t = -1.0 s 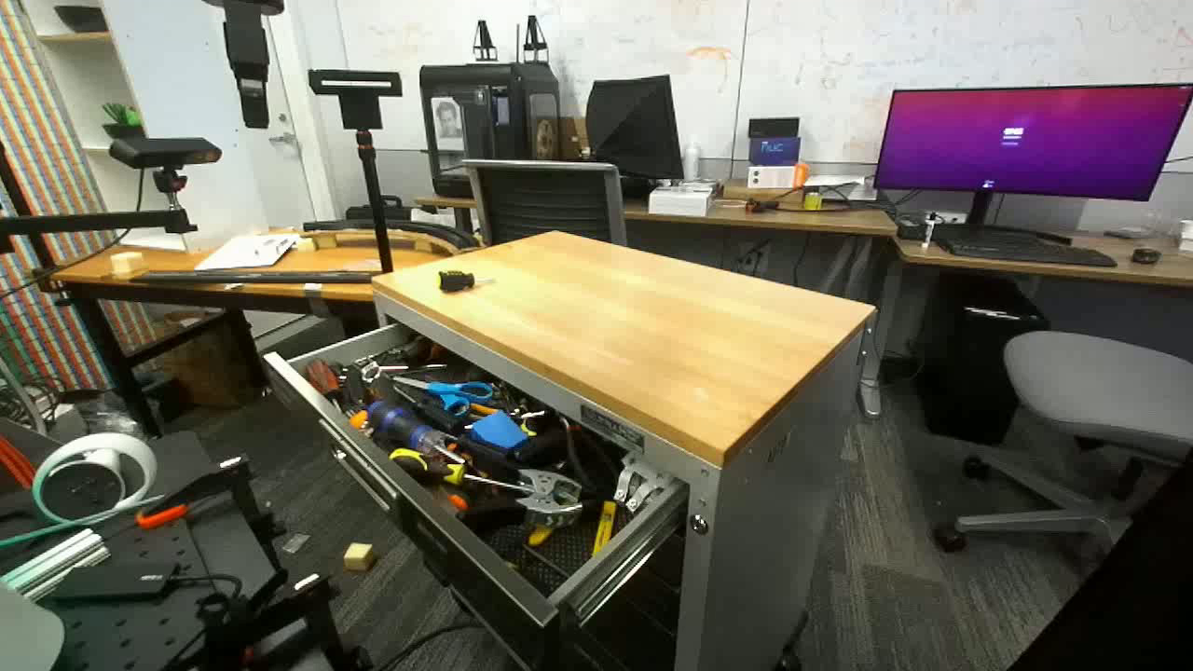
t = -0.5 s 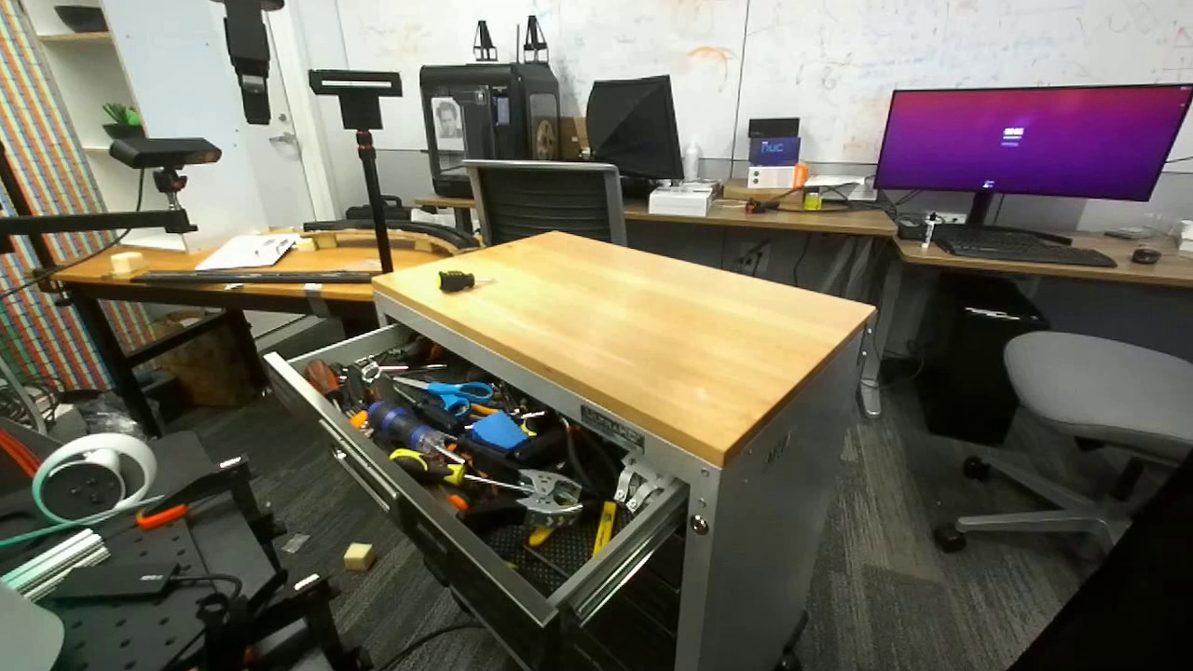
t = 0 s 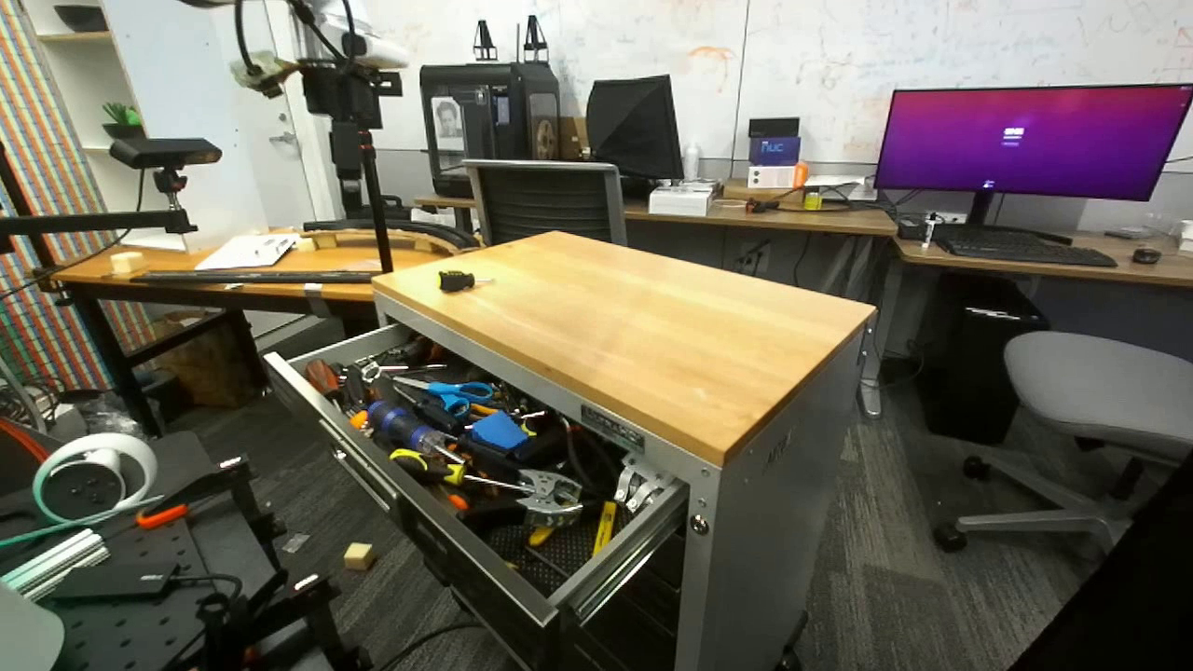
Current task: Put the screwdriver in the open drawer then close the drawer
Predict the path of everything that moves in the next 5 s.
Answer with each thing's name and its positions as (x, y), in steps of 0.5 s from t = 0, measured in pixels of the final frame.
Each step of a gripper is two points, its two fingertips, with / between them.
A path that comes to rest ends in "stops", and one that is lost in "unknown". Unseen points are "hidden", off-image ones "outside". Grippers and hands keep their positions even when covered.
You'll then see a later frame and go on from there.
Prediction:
stubby black and yellow screwdriver: (460, 281) (460, 281) (460, 278) (441, 280) (409, 286) (377, 292) (376, 323) (378, 355) (378, 362) (378, 362) (401, 357)
gripper: (355, 210)/(352, 206) (435, 256)/(425, 251) (477, 279)/(470, 275) (482, 278)/(480, 276) (439, 287)/(439, 286) (397, 301)/(401, 300) (386, 323)/(398, 321) (327, 333)/(363, 332) (242, 384)/(271, 383) (250, 402)/(254, 401) (316, 393)/(316, 393)

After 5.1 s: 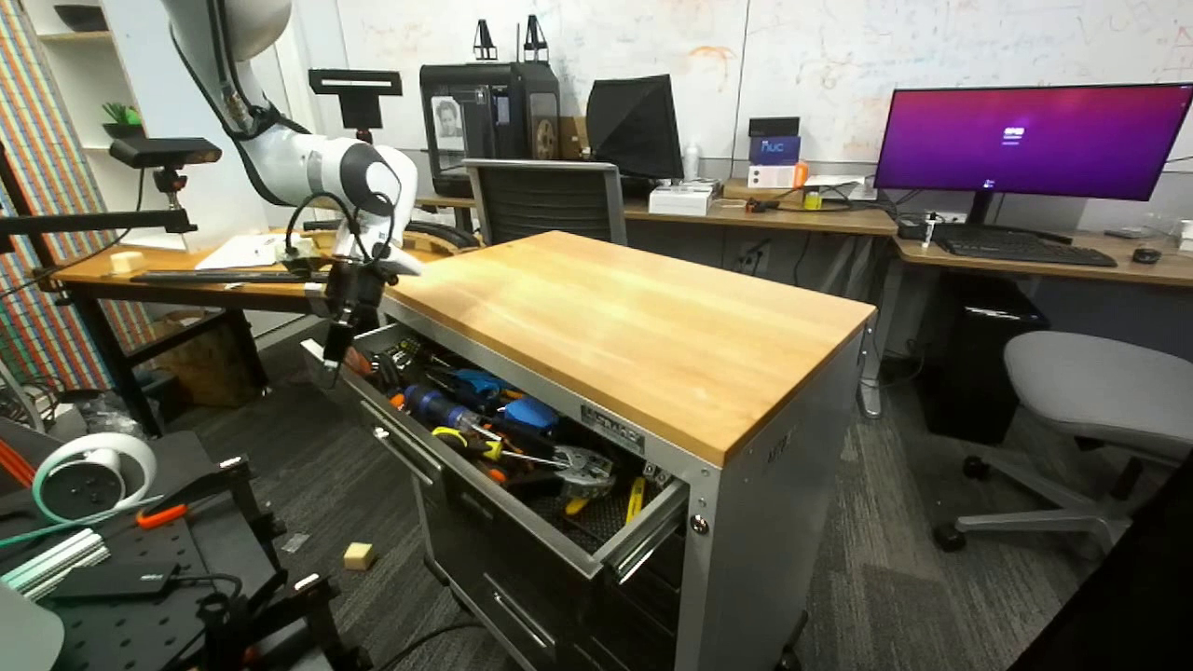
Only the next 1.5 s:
black and silver tool drawer: (490, 445) (519, 436) (533, 434) (537, 433)
gripper: (326, 389)/(326, 389) (394, 365)/(394, 365) (415, 361)/(415, 361) (424, 354)/(424, 354)

